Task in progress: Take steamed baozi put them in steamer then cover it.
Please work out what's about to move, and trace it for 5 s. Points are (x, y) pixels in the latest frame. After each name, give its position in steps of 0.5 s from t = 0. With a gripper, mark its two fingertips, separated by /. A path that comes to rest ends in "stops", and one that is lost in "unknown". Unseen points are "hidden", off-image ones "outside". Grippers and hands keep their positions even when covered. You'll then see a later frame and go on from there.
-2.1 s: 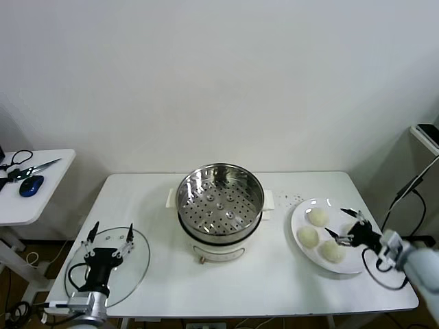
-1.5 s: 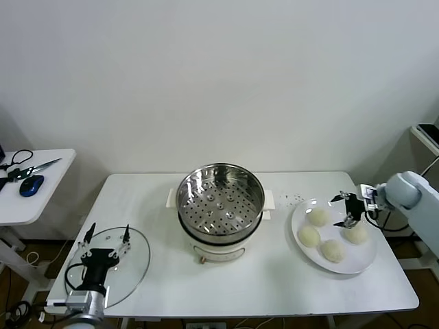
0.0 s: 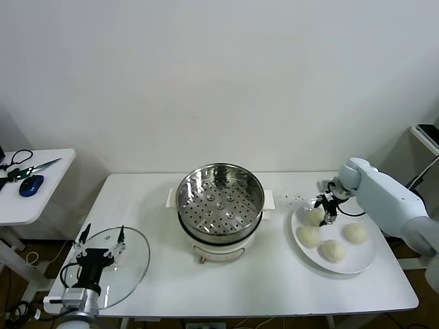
white baozi: (317, 217) (293, 191) (269, 165) (247, 159) (226, 181) (223, 188) stops
robot's left gripper: (91, 237)/(123, 238) (90, 239)/(122, 240) (92, 242)/(124, 243) (90, 244)/(123, 244) (90, 247)/(122, 246) (91, 248)/(123, 248) (91, 247)/(123, 247) (91, 246)/(123, 247) (91, 248)/(123, 248) (89, 252)/(122, 251) (89, 252)/(122, 252)
robot's right gripper: (318, 220)/(323, 237) (311, 197)/(318, 213) (272, 155)/(287, 169) (224, 168)/(245, 174) (215, 193)/(236, 195) (215, 198)/(239, 199) (225, 175)/(250, 182) (285, 169)/(298, 192) (317, 217)/(324, 240) (314, 236)/(320, 259) (309, 239)/(314, 260)

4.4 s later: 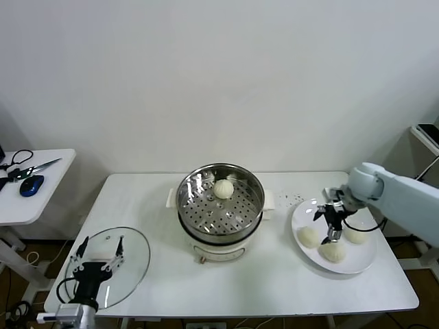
white baozi: (309, 237) (309, 237) (308, 232) (300, 203) (263, 168) (233, 184) (202, 201) (201, 204) stops
robot's left gripper: (89, 250)/(122, 250) (89, 252)/(122, 252) (91, 251)/(123, 251) (96, 251)/(128, 251) (100, 245)/(132, 245) (97, 244)/(129, 245) (96, 246)/(128, 247) (96, 247)/(128, 248) (96, 248)/(128, 249) (94, 249)/(127, 250) (92, 251)/(125, 252)
robot's right gripper: (316, 235)/(322, 258) (309, 239)/(314, 260) (311, 237)/(315, 256) (299, 193)/(303, 211) (249, 164)/(253, 183) (213, 187)/(218, 205) (203, 202)/(208, 221) (203, 201)/(210, 223) (241, 183)/(249, 206) (300, 207)/(309, 231) (325, 238)/(334, 262)

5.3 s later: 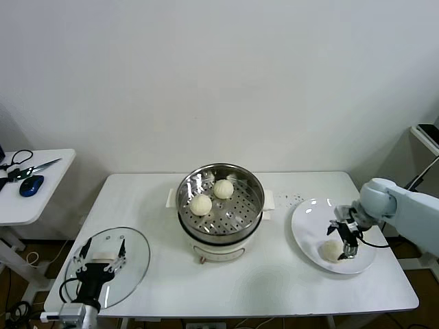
white baozi: (333, 251) (333, 251) (328, 235) (302, 209) (254, 200) (224, 199) (221, 210) (217, 220) (216, 224) stops
robot's right gripper: (331, 248)/(340, 272) (331, 253)/(339, 275) (328, 244)/(337, 263) (298, 188)/(314, 203) (238, 181)/(260, 187) (209, 220)/(232, 220) (206, 233)/(231, 233) (211, 218)/(238, 219) (261, 175)/(280, 193) (320, 202)/(330, 225) (352, 229)/(361, 252)

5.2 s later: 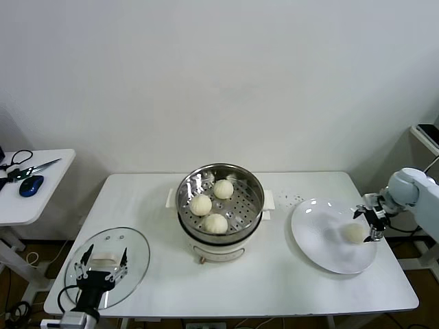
white baozi: (355, 233) (355, 233) (354, 232) (345, 219) (300, 171) (247, 172) (243, 190) (240, 202) stops
robot's left gripper: (94, 258)/(127, 260) (94, 259)/(127, 261) (94, 259)/(127, 261) (96, 256)/(128, 259) (104, 249)/(136, 252) (107, 248)/(139, 251) (104, 250)/(136, 254) (105, 251)/(137, 254) (105, 251)/(137, 254) (103, 249)/(135, 253) (95, 245)/(129, 248)
robot's right gripper: (357, 231)/(366, 254) (354, 233)/(362, 256) (354, 236)/(362, 256) (347, 223)/(353, 241) (299, 173)/(303, 192) (251, 175)/(255, 194) (242, 197)/(246, 216) (243, 203)/(248, 223) (243, 195)/(249, 217) (247, 167)/(249, 191) (260, 155)/(250, 178)

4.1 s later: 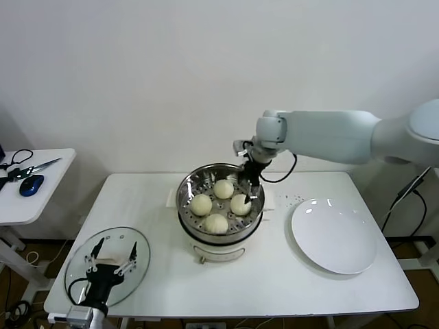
glass lid with white handle: (108, 267) (108, 267) (108, 267) (108, 267) (108, 267) (108, 267) (108, 267) (108, 267) (107, 256) (105, 236) (103, 217)
robot's left gripper: (105, 251)/(137, 254) (102, 249)/(134, 252) (95, 244)/(129, 248) (94, 236)/(127, 244) (105, 238)/(122, 256) (106, 253)/(110, 273) (105, 251)/(109, 270) (103, 246)/(108, 261) (106, 251)/(108, 256) (101, 242)/(102, 244) (86, 210)/(87, 212)
robot's right gripper: (244, 190)/(249, 212) (249, 164)/(249, 188) (264, 155)/(252, 177) (299, 161)/(279, 177) (322, 192)/(300, 202) (330, 210)/(306, 218) (332, 215)/(309, 223) (331, 218)/(308, 227) (330, 219)/(307, 228) (332, 218)/(309, 228) (332, 216)/(309, 226)

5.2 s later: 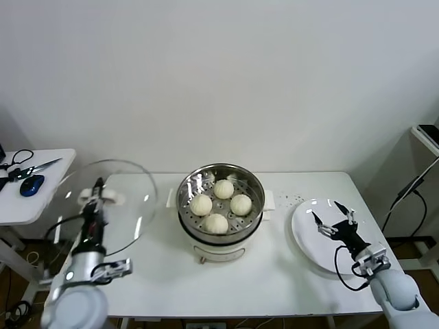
glass lid with white handle: (102, 209) (158, 191) (197, 194) (217, 197) (220, 198) stops
robot's left gripper: (95, 193)/(96, 195) (156, 171)/(156, 173) (200, 176)/(201, 178) (218, 180)/(219, 183) (221, 180)/(222, 182) (221, 182)/(221, 184) (220, 182)/(220, 184) (215, 178)/(216, 191) (204, 182)/(210, 202) (143, 197)/(164, 213) (102, 221)/(134, 226)
robot's right gripper: (330, 215)/(308, 225) (332, 216)/(309, 225) (338, 219)/(316, 228) (340, 220)/(318, 230) (341, 221)/(319, 231) (342, 221)/(319, 231) (343, 222)/(320, 232) (343, 221)/(321, 231) (344, 221)/(322, 230) (342, 221)/(319, 230) (339, 222)/(316, 230)

